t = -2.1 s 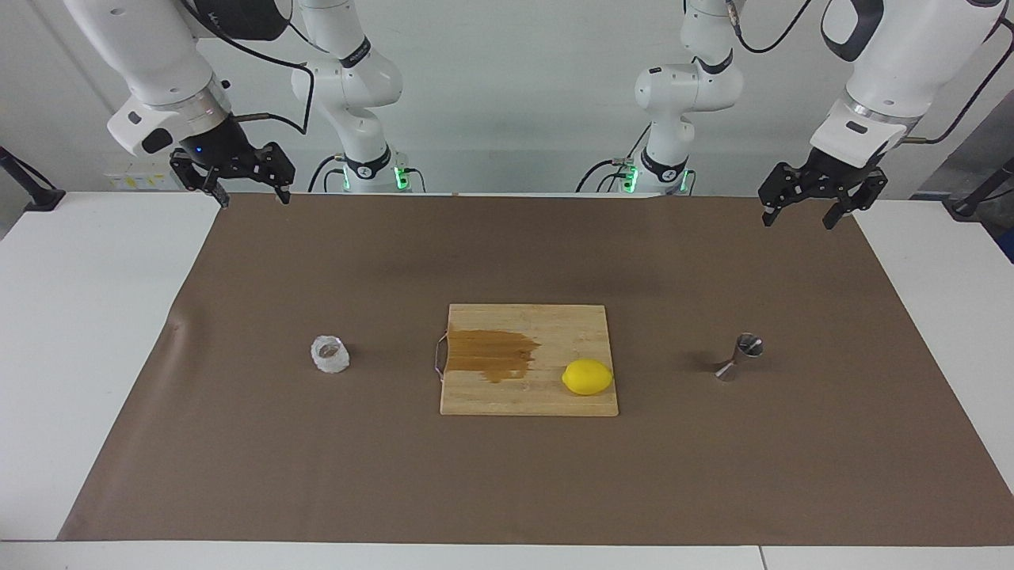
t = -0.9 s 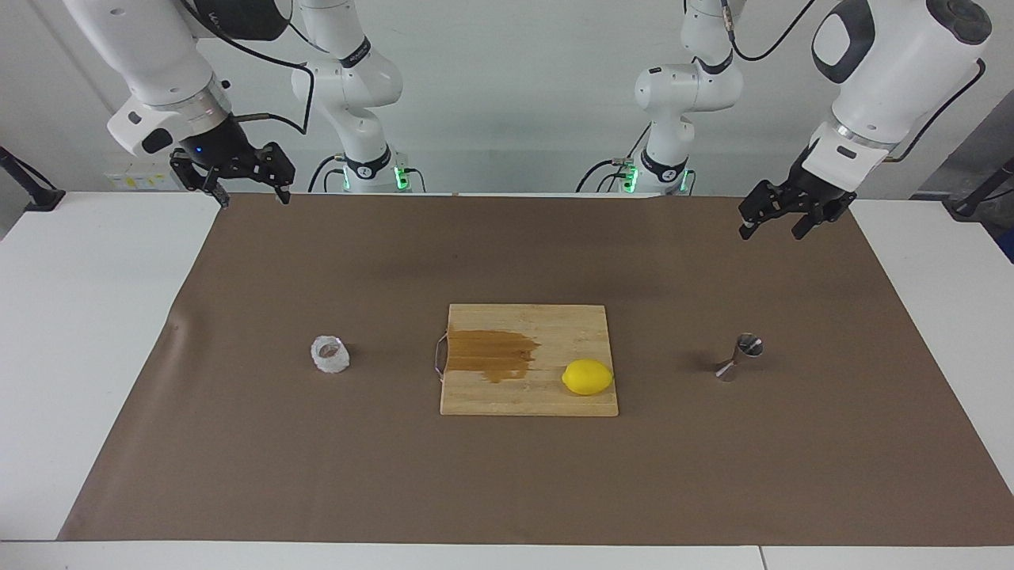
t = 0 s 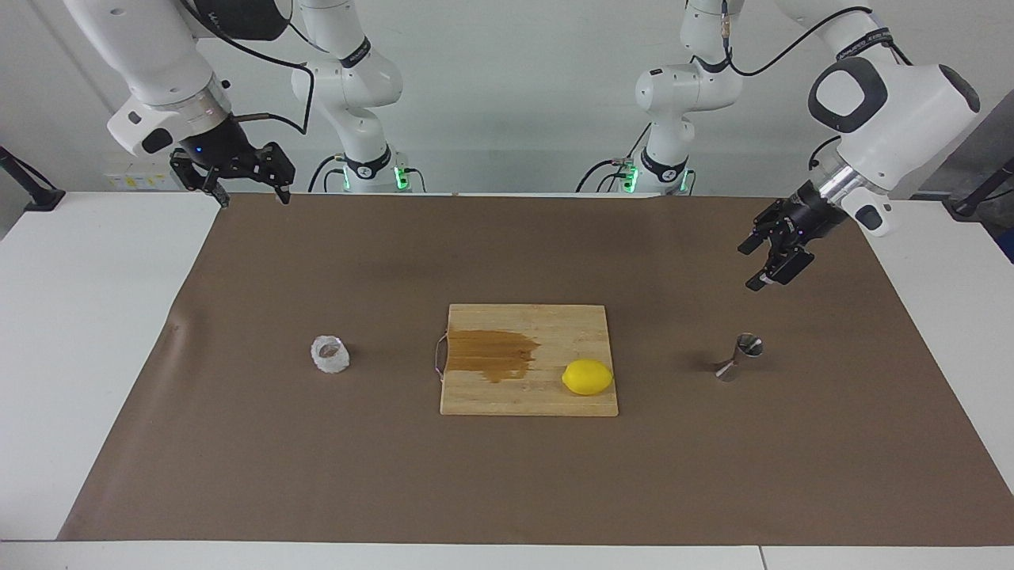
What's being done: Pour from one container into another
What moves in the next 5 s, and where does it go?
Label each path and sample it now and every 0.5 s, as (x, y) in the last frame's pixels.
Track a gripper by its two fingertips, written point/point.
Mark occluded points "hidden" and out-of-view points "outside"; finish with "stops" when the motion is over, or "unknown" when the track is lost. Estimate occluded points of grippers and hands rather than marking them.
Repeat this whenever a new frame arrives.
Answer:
robot's left gripper: (754, 286)/(746, 253) (772, 312)/(734, 279) (784, 326)/(734, 303) (782, 330)/(732, 315) (780, 336)/(733, 325) (770, 344)/(723, 335) (769, 349)/(722, 338) (774, 354)/(726, 339) (775, 354)/(726, 340) (774, 356)/(732, 344) (772, 356)/(734, 345)

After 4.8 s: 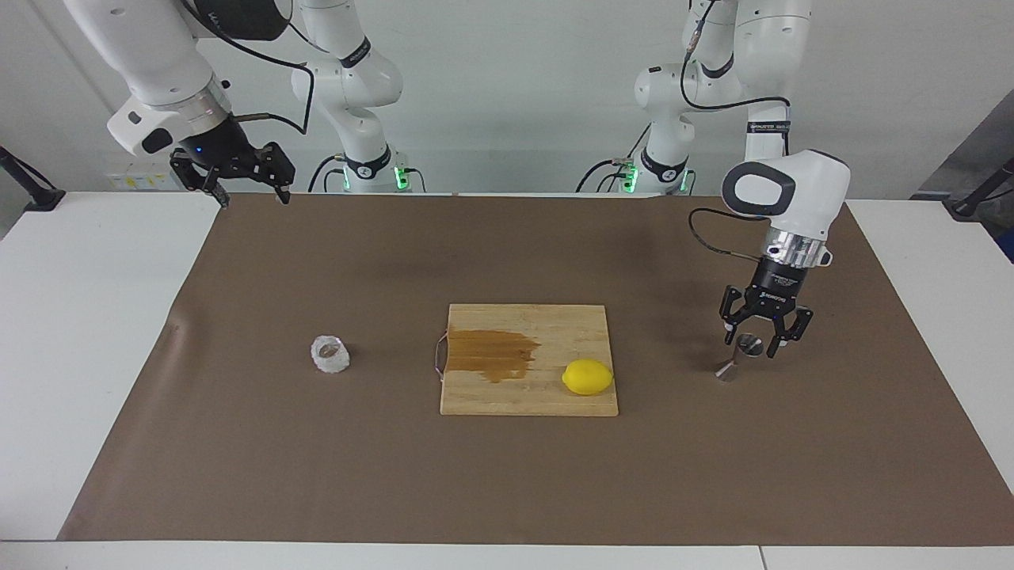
metal jigger: (738, 356) (738, 356) (738, 356) (734, 358) (711, 352) (645, 333) (563, 312) (511, 311) (487, 321) (475, 326) (472, 328)
robot's left gripper: (773, 356)/(733, 344) (770, 357)/(735, 346) (764, 357)/(738, 349) (764, 359)/(737, 350) (744, 355)/(718, 341) (675, 336)/(651, 317) (577, 307)/(557, 289) (525, 305)/(507, 287) (495, 323)/(480, 305) (477, 324)/(465, 307) (476, 328)/(464, 311)

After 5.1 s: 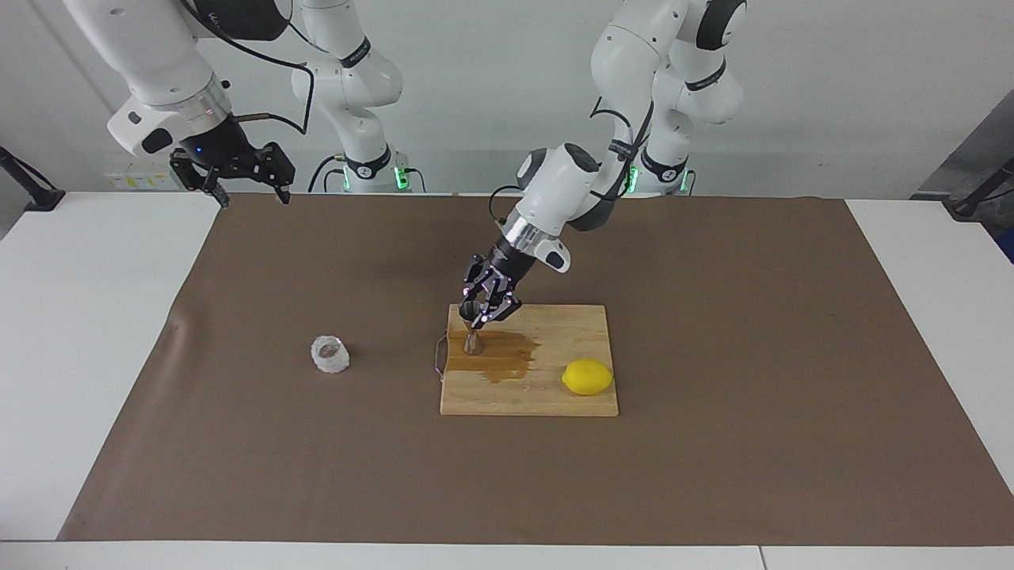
robot's left gripper: (476, 328)/(464, 311) (476, 329)/(463, 310) (485, 332)/(463, 301) (504, 323)/(478, 289) (552, 324)/(527, 290) (605, 331)/(594, 301) (689, 326)/(680, 296) (719, 323)/(727, 299) (716, 312)/(746, 295) (733, 284)/(781, 278) (754, 251)/(807, 251)

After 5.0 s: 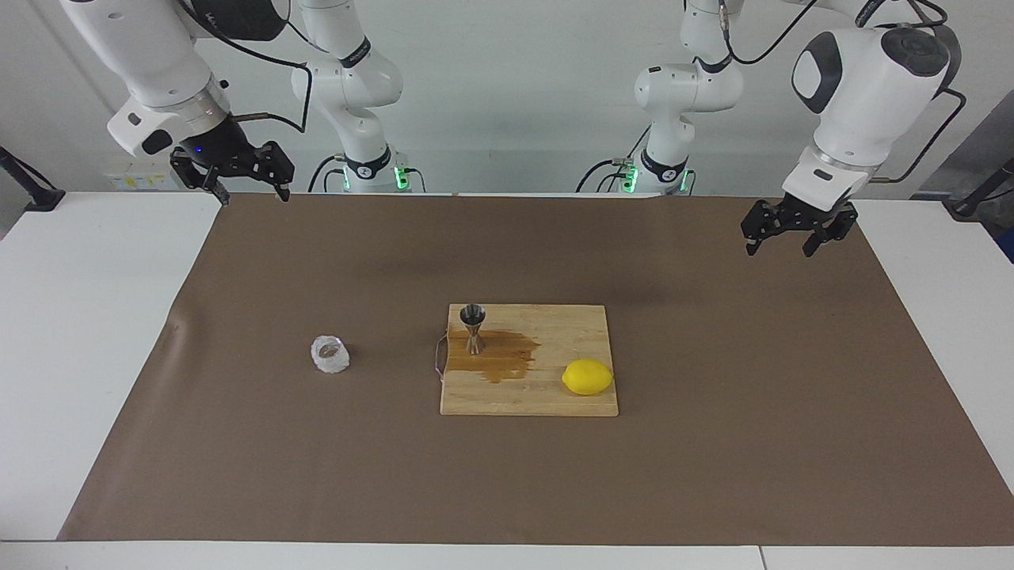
small clear glass cup: (330, 353) (330, 353) (330, 353) (330, 353) (330, 353) (330, 353) (330, 353) (330, 353) (338, 350) (365, 335) (399, 308)
robot's left gripper: (754, 251)/(807, 251) (767, 219)/(823, 220) stops
robot's right gripper: (229, 200)/(285, 196) (213, 246)/(270, 229) (225, 323)/(267, 289) (271, 354)/(301, 314) (307, 364)/(327, 324) (320, 372)/(336, 332) (324, 376)/(339, 336) (333, 370)/(342, 346) (339, 369)/(346, 347) (369, 348)/(378, 324) (403, 323)/(410, 299)

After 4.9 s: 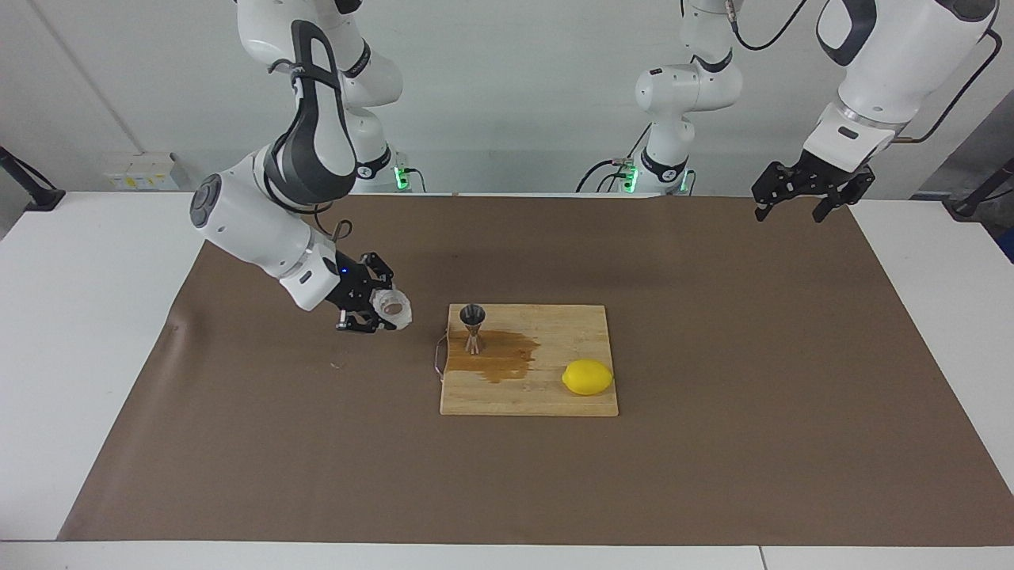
small clear glass cup: (391, 309) (417, 306) (435, 306) (442, 308) stops
robot's right gripper: (394, 327)/(401, 303) (415, 323)/(421, 300) (430, 326)/(436, 304) (434, 327)/(438, 305) (436, 330)/(439, 309) (441, 330)/(443, 310) stops

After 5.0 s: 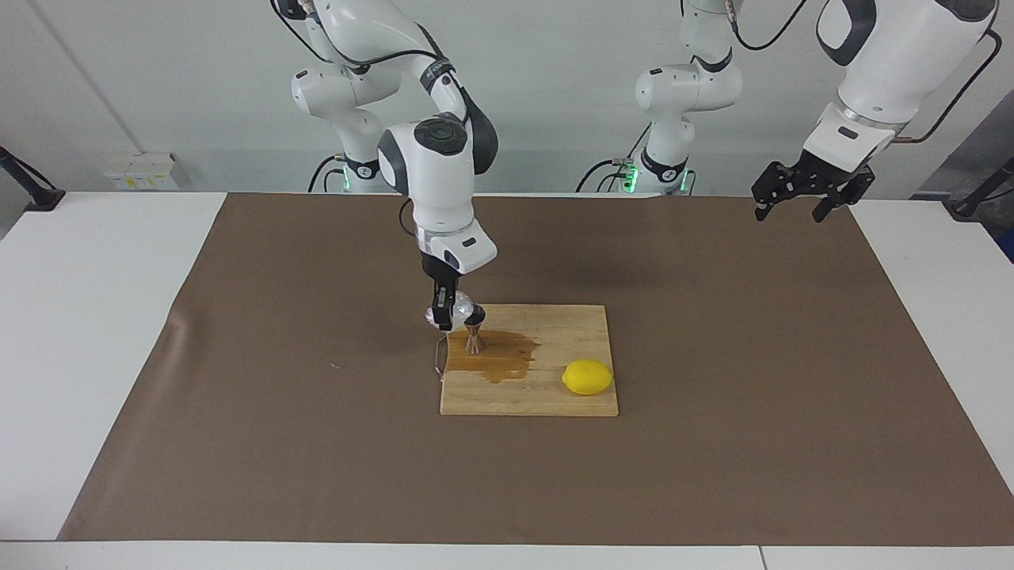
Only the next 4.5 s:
small clear glass cup: (448, 312) (447, 307) (399, 321) (344, 332) (331, 355) stops
robot's right gripper: (446, 328)/(449, 309) (435, 327)/(441, 307) (393, 340)/(401, 318) (344, 350)/(353, 329) (332, 371)/(342, 351) (328, 376)/(342, 347) (320, 372)/(343, 334) (297, 343)/(331, 307) (278, 283)/(325, 261) (238, 204)/(291, 205)

